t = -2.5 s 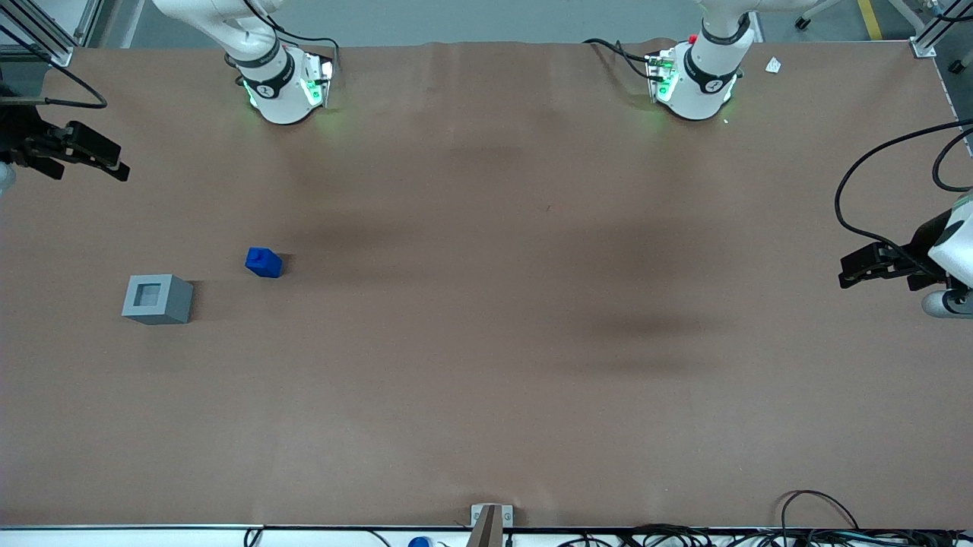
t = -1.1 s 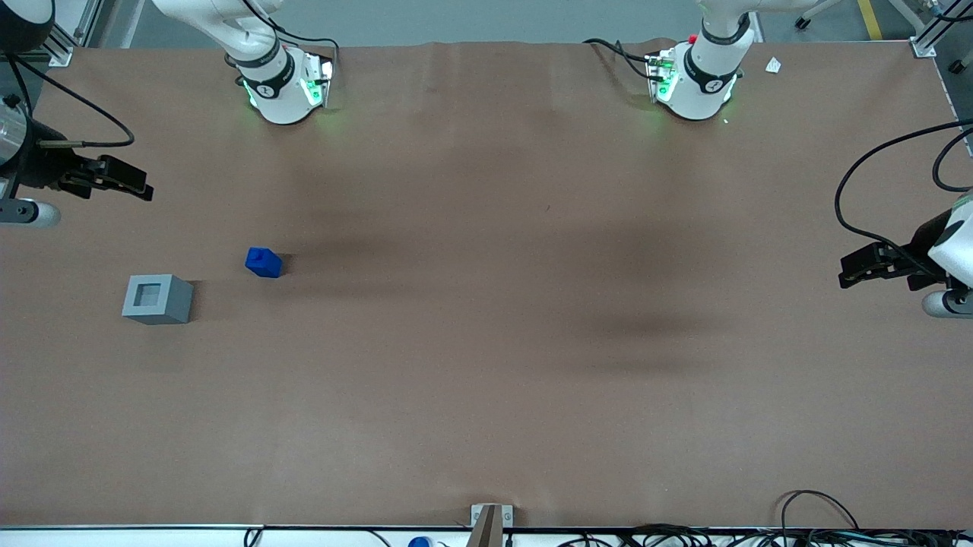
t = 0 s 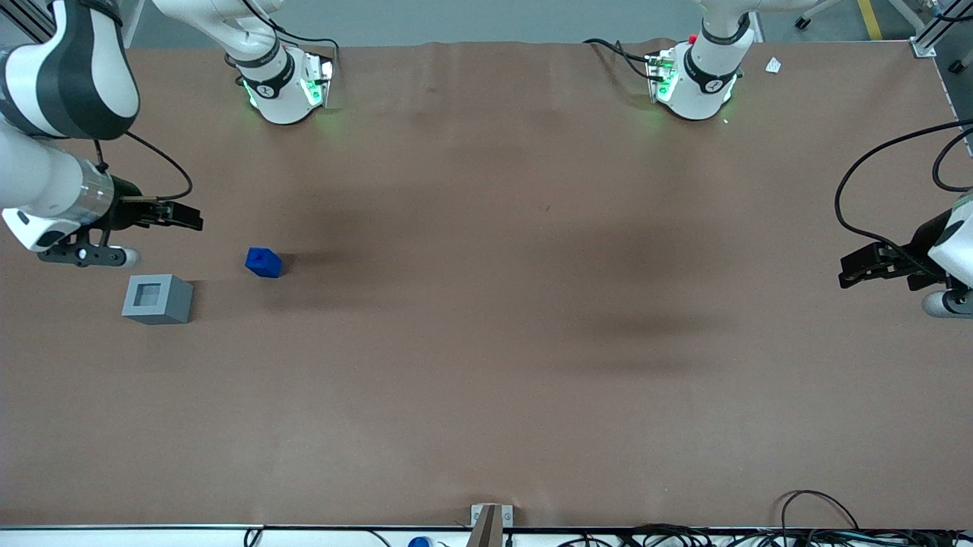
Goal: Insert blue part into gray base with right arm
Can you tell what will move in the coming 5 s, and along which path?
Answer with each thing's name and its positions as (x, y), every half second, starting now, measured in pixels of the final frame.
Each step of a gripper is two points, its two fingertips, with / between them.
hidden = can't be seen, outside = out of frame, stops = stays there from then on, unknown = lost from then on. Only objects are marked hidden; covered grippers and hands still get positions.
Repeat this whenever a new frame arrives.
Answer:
blue block part: (263, 263) (263, 263) (263, 263) (263, 263) (263, 263) (263, 265) (262, 268) (227, 275) (176, 280) (152, 278) (145, 277)
gripper: (153, 223)/(200, 225) (189, 240)/(232, 243) (213, 250)/(253, 253) (230, 259)/(268, 262) (248, 261)/(285, 263) (258, 258)/(279, 259) (251, 261)/(271, 263) (215, 268)/(236, 271) (161, 274)/(183, 274) (136, 271)/(159, 270) (131, 271)/(153, 269)

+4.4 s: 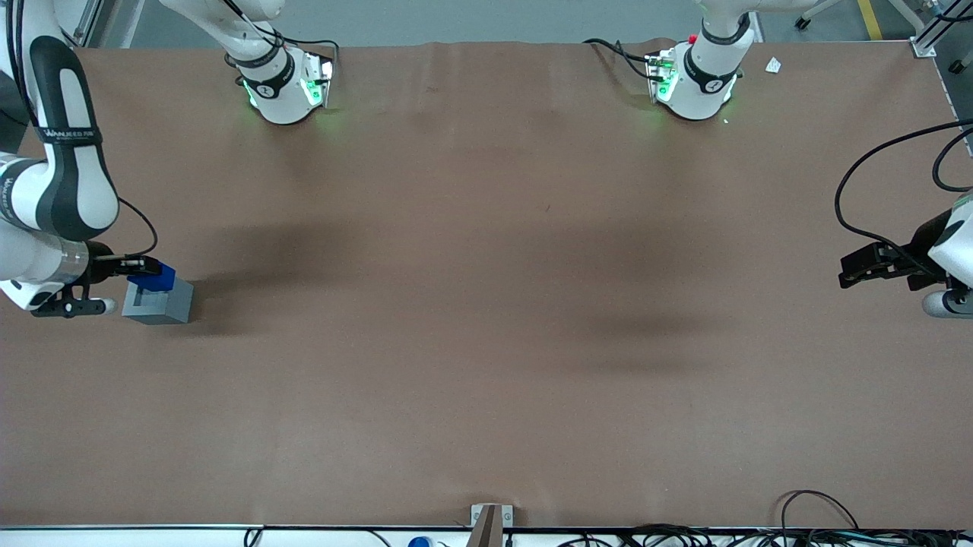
blue block part: (154, 278) (146, 277) (141, 279) (137, 285) stops
gripper: (139, 272)/(161, 270) (131, 272)/(153, 269) (125, 275)/(147, 273) (121, 282)/(143, 280) (124, 281)/(145, 280) (122, 284)/(144, 282) (123, 287)/(145, 286) (125, 290)/(147, 288) (102, 283)/(143, 280) (54, 247)/(100, 244) (83, 202)/(136, 204)

